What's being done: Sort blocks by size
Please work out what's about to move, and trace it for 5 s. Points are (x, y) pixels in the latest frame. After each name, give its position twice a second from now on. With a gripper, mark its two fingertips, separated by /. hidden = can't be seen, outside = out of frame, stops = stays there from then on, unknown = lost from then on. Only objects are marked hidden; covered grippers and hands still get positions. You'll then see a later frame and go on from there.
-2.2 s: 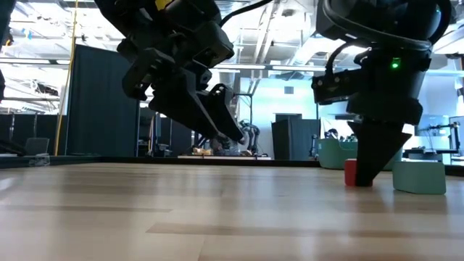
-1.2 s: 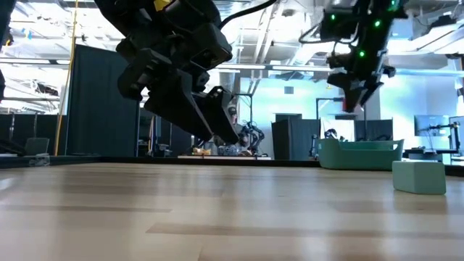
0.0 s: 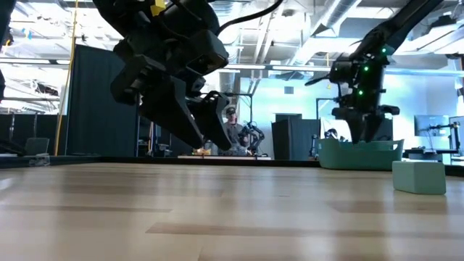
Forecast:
mint green cube: (419, 178) (419, 178) (419, 178) (419, 178) (419, 178) (419, 178) (419, 178) (418, 177) (402, 166) (373, 130) (363, 109)
robot's left gripper: (227, 149)/(201, 148) (229, 147)/(204, 146) (225, 121)/(201, 116) (208, 99)/(188, 95) (193, 110)/(173, 105) (193, 110)/(173, 105) (193, 110)/(173, 105) (193, 110)/(173, 105) (193, 110)/(173, 105) (193, 110)/(173, 105) (196, 108)/(170, 108)
robot's right gripper: (352, 144)/(365, 142) (348, 125)/(360, 125) (352, 103)/(356, 107) (402, 107)/(384, 115) (444, 155)/(410, 154) (436, 158)/(405, 156) (433, 188)/(399, 177) (424, 187)/(402, 179) (406, 182)/(391, 174) (366, 132)/(363, 127) (353, 105)/(358, 100)

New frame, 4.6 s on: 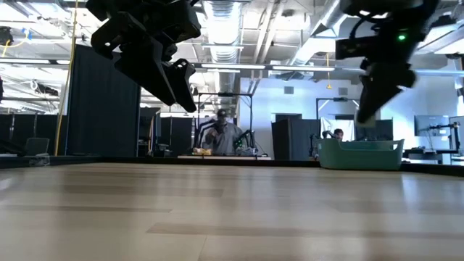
mint green cube: (366, 119) (363, 106) (364, 125) (361, 144) (361, 149) stops
robot's left gripper: (193, 110)/(173, 105) (197, 106)/(169, 109) (197, 107)/(170, 108) (211, 95)/(193, 90) (215, 92)/(200, 88) (215, 93)/(201, 87) (228, 92)/(208, 90) (306, 112)/(290, 113) (382, 133)/(379, 134) (449, 149)/(463, 153) (462, 138)/outside
robot's right gripper: (360, 121)/(359, 116) (354, 105)/(360, 100) (356, 125)/(363, 123) (351, 150)/(359, 147) (354, 151)/(361, 148) (351, 146)/(362, 142) (357, 111)/(369, 111) (410, 66)/(410, 81) outside/(411, 25) outside outside

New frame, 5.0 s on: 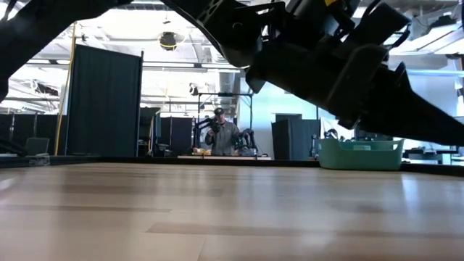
robot's left gripper: (462, 138)/outside (461, 133)/outside outside outside outside outside (364, 184)/(359, 188) (281, 185)/(271, 188) (268, 197)/(251, 202) (282, 192)/(266, 197) (286, 191)/(272, 197)

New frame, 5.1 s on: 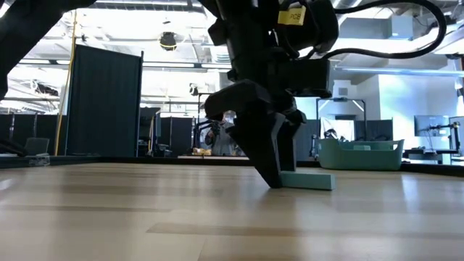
long flat green block: (304, 181) (304, 181) (295, 180) (223, 113) (131, 35) hidden hidden hidden hidden hidden hidden
robot's left gripper: (289, 191)/(275, 196) (309, 187)/(297, 193) (300, 187)/(294, 189) (226, 123)/(215, 120) (134, 38)/(118, 28) (8, 48)/outside outside outside outside outside outside

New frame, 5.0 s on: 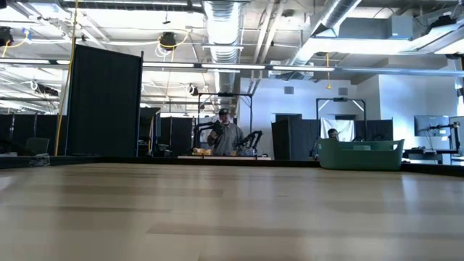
robot's left gripper: outside outside (44, 67)/outside (91, 78)/(64, 67) (126, 74)/(107, 67) (150, 67)/(136, 63) (172, 61)/(161, 57) (183, 78)/(175, 74) (187, 73)/(178, 68) (179, 94)/(174, 89) (160, 86)/(155, 80)
robot's right gripper: outside outside outside outside (333, 6)/(339, 7) (337, 62)/(343, 54) (355, 44)/(355, 41) (370, 55)/(368, 57) (380, 33)/(376, 41) (371, 57)/(370, 63) (368, 59)/(369, 64)

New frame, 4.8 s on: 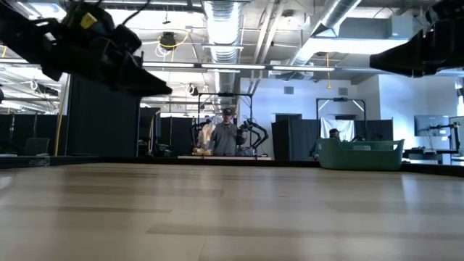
robot's left gripper: (171, 89)/(165, 84) (144, 92)/(140, 86) (130, 96)/(126, 91) (127, 89)/(124, 85) (127, 89)/(124, 86) (128, 90)/(126, 86) stops
robot's right gripper: (369, 58)/(369, 64) (368, 57)/(369, 62) (365, 59)/(368, 64) (366, 78)/(371, 82) (367, 83)/(371, 87) stops

